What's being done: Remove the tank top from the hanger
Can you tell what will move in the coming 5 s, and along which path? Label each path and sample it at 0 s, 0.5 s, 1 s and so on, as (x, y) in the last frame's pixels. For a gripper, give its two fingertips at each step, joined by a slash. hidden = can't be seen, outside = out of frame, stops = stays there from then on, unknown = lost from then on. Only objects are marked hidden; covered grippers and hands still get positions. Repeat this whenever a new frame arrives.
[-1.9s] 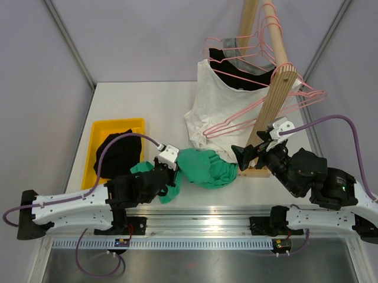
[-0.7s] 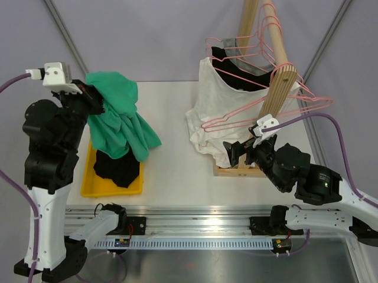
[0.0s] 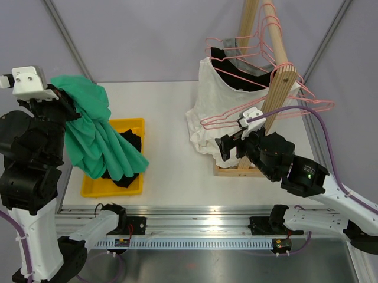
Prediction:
green tank top: (94, 131) (97, 130) (114, 147) (117, 154) (120, 157) (121, 158) (122, 159) (124, 161) stops
robot's left gripper: (66, 86)/(67, 85) (60, 85)/(61, 84) (92, 120)/(92, 120) (110, 146)/(110, 146) (98, 148)/(119, 141) (89, 139)/(112, 131) (97, 127)/(120, 125) (96, 111)/(121, 112) (112, 89)/(135, 97) (162, 58)/(178, 81) (200, 52)/(209, 75)
robot's right gripper: (217, 138)/(240, 125) (217, 138)/(239, 125) (219, 138)/(242, 125) (217, 140)/(239, 126) (218, 140)/(240, 127) (218, 141)/(240, 127) (221, 142)/(244, 129) (236, 142)/(260, 130) (249, 140)/(274, 130) (253, 138)/(279, 129) (253, 137)/(279, 128)

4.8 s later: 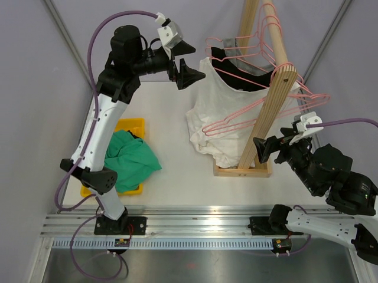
white tank top: (233, 116) (233, 116) (233, 116) (233, 116) (236, 120) (240, 124) (240, 124) (239, 121) (235, 122) (230, 121) (220, 120)
pink wire hanger: (259, 66) (259, 66) (259, 66) (259, 66) (264, 70) (267, 72) (265, 67) (262, 59) (244, 65) (217, 65) (198, 73)
wooden clothes rack: (260, 97) (260, 97) (260, 97) (260, 97) (259, 97) (259, 97) (259, 97) (259, 97) (259, 97) (259, 97) (249, 96)
robot's left gripper: (195, 50)/(205, 74) (210, 49)/(216, 72) (221, 48)/(226, 68) (226, 52)/(230, 68) (231, 66)/(232, 71) (231, 69)/(231, 70) (229, 73)/(229, 74) (223, 65)/(223, 66) (209, 75)/(209, 76) (185, 80)/(185, 80) (169, 91)/(169, 91)
robot's right gripper: (254, 137)/(280, 128) (252, 137)/(278, 128) (244, 136)/(270, 126) (245, 136)/(272, 127) (249, 135)/(276, 127) (249, 136)/(276, 127) (249, 136)/(276, 128) (248, 137)/(275, 129) (247, 136)/(273, 128) (242, 137)/(268, 128) (235, 136)/(260, 126)

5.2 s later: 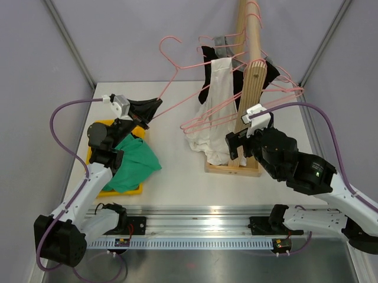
white tank top: (214, 119) (210, 118) (204, 115) (191, 114) (184, 118) (179, 124) (179, 125) (179, 128) (183, 125) (187, 122) (190, 128)
pink wire hanger: (189, 78) (182, 75) (165, 79) (147, 81) (134, 93) (129, 103) (130, 105) (131, 106) (131, 113) (130, 119) (119, 116)
robot's left gripper: (160, 99)/(161, 99) (155, 98)/(156, 98) (142, 104)/(142, 104) (124, 114)/(125, 115) (118, 128)/(118, 128) (116, 139)/(116, 139) (119, 142)/(120, 142) (118, 143)/(118, 143) (114, 148)/(114, 148) (115, 154)/(116, 154) (103, 153)/(104, 153)
robot's right gripper: (226, 137)/(250, 125) (227, 133)/(252, 120) (237, 125)/(263, 112) (213, 124)/(235, 107) (167, 123)/(188, 101) (156, 98)/(174, 84) (150, 96)/(164, 86) (156, 92)/(156, 92) (164, 75)/(164, 75) (173, 59)/(173, 59) (181, 71)/(181, 71)

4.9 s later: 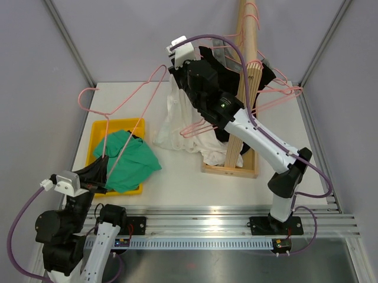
white tank top: (190, 126) (190, 140) (194, 145) stops
pink wire hanger: (122, 118) (106, 107) (105, 106) (126, 82) (156, 73) (189, 82) (215, 86) (243, 89) (249, 89) stops
robot's left gripper: (106, 155)/(106, 155) (96, 146)/(96, 146) (94, 145)/(95, 145) (110, 126)/(110, 127) (124, 99)/(124, 99) (148, 103)/(149, 103) (172, 97)/(172, 98) (207, 97)/(207, 98) (211, 98)/(211, 98) (207, 102)/(208, 103) (196, 84)/(210, 107)
robot's right gripper: (179, 64)/(179, 64) (173, 95)/(173, 95) (164, 101)/(187, 87) (169, 102)/(192, 82) (222, 116)/(243, 90) (257, 131)/(279, 110) (291, 129)/(317, 117) (291, 131)/(318, 121) (301, 134)/(328, 124) (290, 131)/(318, 122) (290, 131)/(318, 122)

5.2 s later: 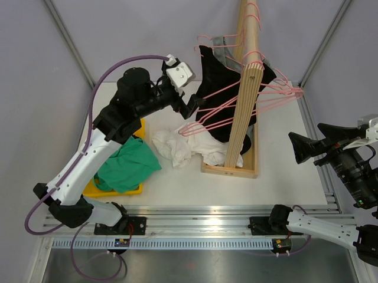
white tank top: (195, 146) (195, 146) (195, 146) (195, 146) (198, 146) (197, 144) (185, 137) (153, 118) (110, 93) (95, 117) (102, 140)
robot's left gripper: (188, 75)/(205, 99) (132, 86)/(160, 96) (139, 116)/(162, 117) (170, 129)/(187, 136) (179, 143)/(194, 151) (181, 150)/(182, 150) (162, 126)/(163, 126) (124, 83)/(126, 83) (66, 47)/(68, 47) (30, 60)/(33, 60) (91, 115)/(93, 115)
robot's right gripper: (290, 131)/(318, 123) (285, 132)/(313, 123) (282, 133)/(310, 124) (280, 133)/(308, 124) (280, 133)/(308, 124) (283, 134)/(311, 125) (284, 134)/(312, 126) (281, 134)/(309, 126) (277, 134)/(305, 125) (268, 134)/(295, 124) (267, 134)/(293, 124)

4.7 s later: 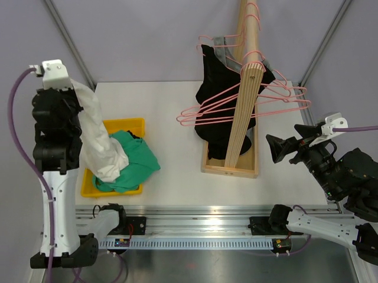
white tank top: (97, 136) (106, 144) (114, 152) (116, 153) (115, 153) (114, 153) stops
robot's left gripper: (61, 90)/(63, 90) (102, 133)/(104, 133) (115, 146)/(117, 145) (107, 148)/(127, 144) (97, 140)/(120, 136) (99, 122)/(122, 119) (125, 52)/(146, 59) (182, 23)/(195, 42) (200, 45)/(206, 62) (213, 47)/(217, 68) (218, 47)/(223, 67)
robot's right gripper: (267, 134)/(294, 124) (265, 134)/(292, 124) (265, 134)/(292, 124) (268, 135)/(295, 125) (266, 133)/(293, 123) (258, 128)/(286, 118) (269, 103)/(302, 97) (277, 84)/(313, 80) (269, 111)/(302, 105) (251, 128)/(279, 118) (254, 134)/(280, 126)

